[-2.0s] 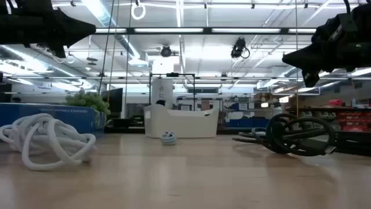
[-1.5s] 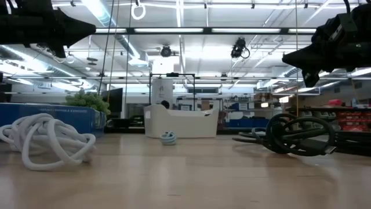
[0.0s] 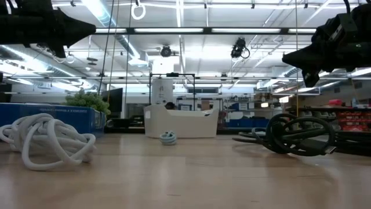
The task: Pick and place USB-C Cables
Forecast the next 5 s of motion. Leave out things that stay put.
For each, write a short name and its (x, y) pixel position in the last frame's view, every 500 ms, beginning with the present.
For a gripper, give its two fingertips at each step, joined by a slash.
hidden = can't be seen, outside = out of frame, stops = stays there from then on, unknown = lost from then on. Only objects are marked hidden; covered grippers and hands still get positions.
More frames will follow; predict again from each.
robot's right gripper: (282, 59)/(282, 61) (284, 35)/(284, 37) (281, 45)/(281, 47) (274, 55)/(274, 57) (271, 52)/(271, 54) (272, 55)/(272, 57) (273, 38)/(273, 38) (278, 14)/(278, 14) outside outside (247, 0)/(247, 0)

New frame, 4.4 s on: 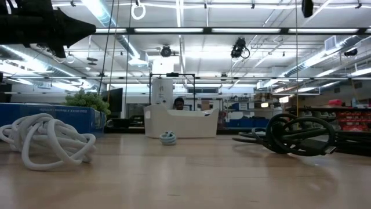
long black cable bundle: (350, 143) (350, 143) (350, 143) (350, 143) (350, 143) (350, 143) (350, 143) (350, 143) (350, 141) (351, 138) (346, 125)
robot's right gripper: outside outside outside outside/(362, 6) outside outside outside outside outside outside (364, 135)/(346, 133)

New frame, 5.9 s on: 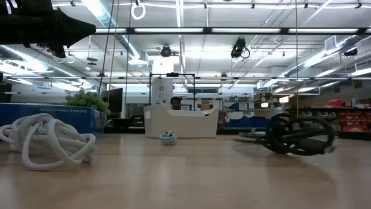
long black cable bundle: hidden hidden hidden hidden hidden hidden hidden (167, 60) (169, 67) (171, 77) (173, 90)
robot's right gripper: outside outside outside outside outside outside (166, 8)/(166, 7) (165, 50)/(165, 48) (171, 76)/(170, 73) (171, 81)/(170, 79) (170, 95)/(170, 94)

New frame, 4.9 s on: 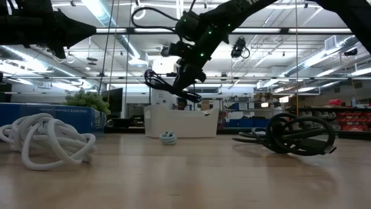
long black cable bundle: (172, 88) (175, 99) (180, 111) (187, 123) hidden hidden hidden hidden hidden hidden hidden
white plastic bin: (181, 122) (181, 122) (183, 122) (188, 122) stops
robot's right gripper: (171, 93)/(170, 92) (177, 110)/(176, 108) (177, 112)/(176, 110) (189, 129)/(187, 127) (186, 125)/(183, 121) (180, 104)/(177, 101) (188, 99)/(184, 97) (213, 96)/(203, 98) (176, 90)/(165, 88) (162, 88)/(154, 88) (128, 28)/(129, 41)

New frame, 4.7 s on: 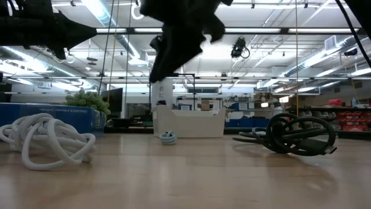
white cable bundle: (48, 141) (48, 141) (48, 141) (48, 141) (48, 141) (48, 141) (48, 141) (48, 141) (51, 142) (57, 143) (65, 135)
robot's right gripper: (157, 77)/(151, 79) outside outside outside outside outside outside/(4, 13) outside/(31, 53) (31, 118)/(59, 120) (48, 143)/(68, 141) (56, 143)/(60, 142)

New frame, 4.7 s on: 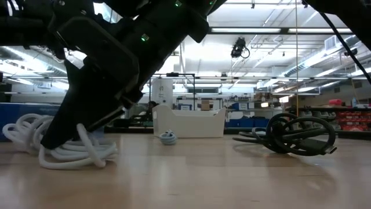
white cable bundle: (59, 143) (68, 129) (78, 115) (87, 102) hidden hidden hidden hidden (177, 5) (182, 39) (191, 73)
robot's right gripper: (52, 144)/(65, 142) (62, 135)/(63, 135) (85, 122)/(85, 121) (102, 92)/(102, 93) outside outside outside outside outside (181, 44)/(181, 44) (191, 75)/(190, 74)

